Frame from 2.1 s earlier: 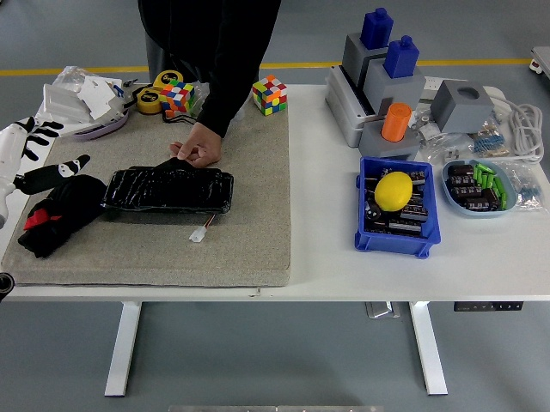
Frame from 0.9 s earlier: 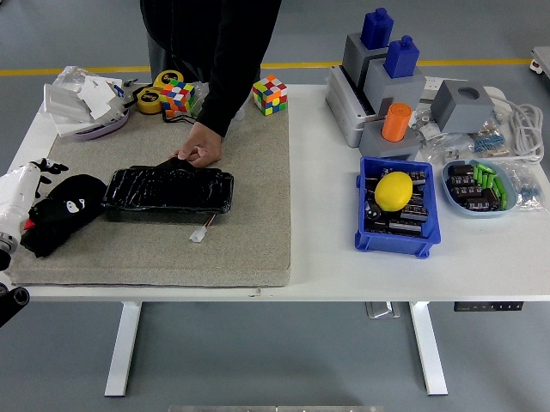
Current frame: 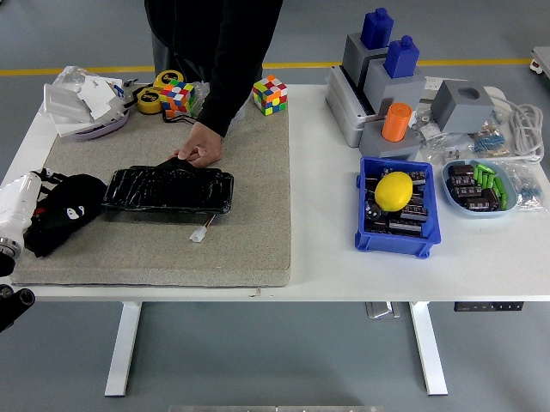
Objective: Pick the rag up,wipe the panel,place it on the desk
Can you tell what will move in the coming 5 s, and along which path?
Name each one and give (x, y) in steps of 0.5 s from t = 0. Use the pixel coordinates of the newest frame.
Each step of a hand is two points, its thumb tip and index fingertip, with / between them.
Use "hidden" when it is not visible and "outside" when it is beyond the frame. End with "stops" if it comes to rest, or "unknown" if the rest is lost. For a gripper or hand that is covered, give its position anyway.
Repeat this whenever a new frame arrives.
black rag with red tag: (63, 213) (64, 213) (63, 213) (63, 214) (60, 215) (50, 194) (68, 176) (94, 181) (120, 183) (153, 187) (187, 194)
left white and black robot hand: (87, 208)/(68, 179) (90, 209)/(70, 178) (81, 209)/(68, 180) (79, 209)/(69, 181) (77, 208)/(67, 180) (66, 188)/(55, 159) (84, 170)/(72, 140) (111, 176)/(101, 145) (136, 179)/(129, 148) (170, 185)/(166, 152) (204, 194)/(203, 159)

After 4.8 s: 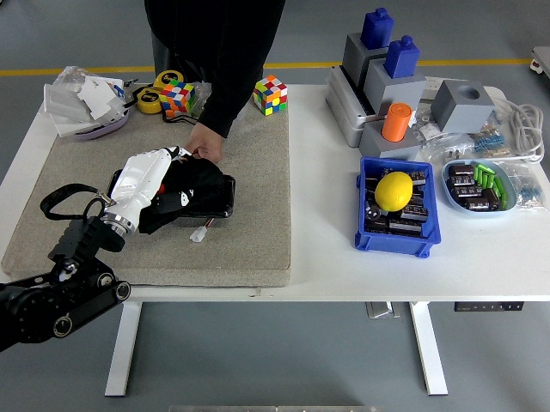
black rag with red tag: (179, 193) (200, 195) (183, 191) (150, 186) (118, 181) (102, 182) (99, 183) (125, 185) (159, 190) (191, 199) (196, 197)
left white and black robot hand: (195, 192)/(193, 157) (217, 196)/(217, 161) (200, 189)/(198, 155) (167, 182)/(163, 151) (134, 178)/(129, 146) (118, 178)/(111, 147) (115, 179)/(107, 148) (142, 181)/(138, 150) (177, 190)/(175, 156) (209, 200)/(210, 165) (213, 198)/(215, 163)

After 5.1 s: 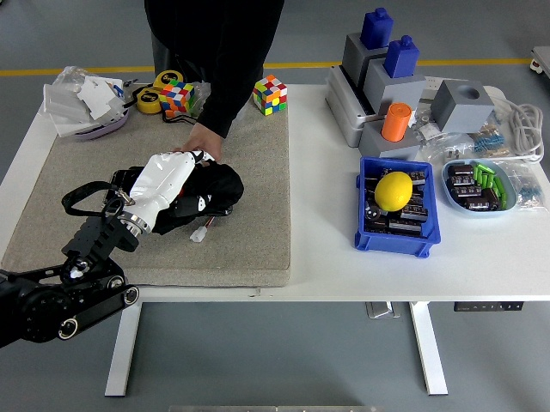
black rag with red tag: (196, 196) (170, 191) (139, 187) (109, 182) (108, 182) (139, 188) (169, 192) (189, 195) (183, 193) (152, 188) (124, 187)
left white and black robot hand: (213, 197)/(215, 161) (189, 191)/(189, 157) (158, 185)/(158, 153) (126, 179)/(124, 147) (124, 178)/(121, 146) (156, 187)/(155, 153) (187, 193)/(189, 158) (207, 197)/(210, 161) (202, 194)/(203, 159) (171, 187)/(171, 153) (142, 185)/(139, 152)

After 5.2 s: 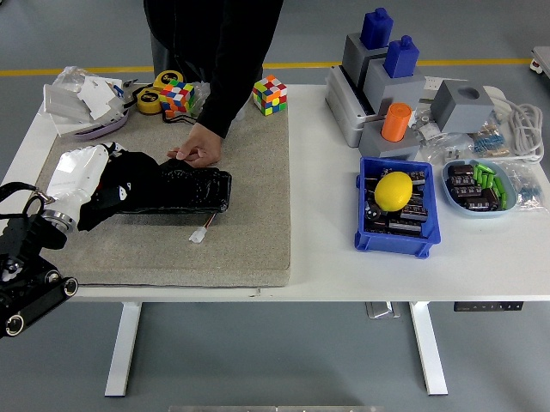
black rag with red tag: (116, 188) (88, 188) (64, 193) (53, 203) (48, 208) (54, 208) (57, 212) (60, 216) stops
left white and black robot hand: (132, 185)/(129, 153) (103, 183)/(97, 152) (79, 187)/(71, 156) (68, 197)/(58, 165) (64, 202)/(51, 171) (69, 201)/(54, 171) (69, 196)/(50, 164) (69, 188)/(44, 154) (52, 154)/(16, 125) (27, 124)/(0, 101) (19, 112)/(0, 90)

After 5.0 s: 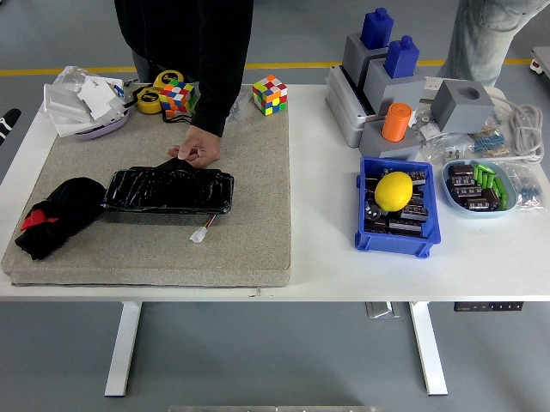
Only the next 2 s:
left white and black robot hand: (19, 112)/(0, 90) (7, 108)/(0, 89) (3, 105)/(0, 87) outside (1, 93)/(0, 77)

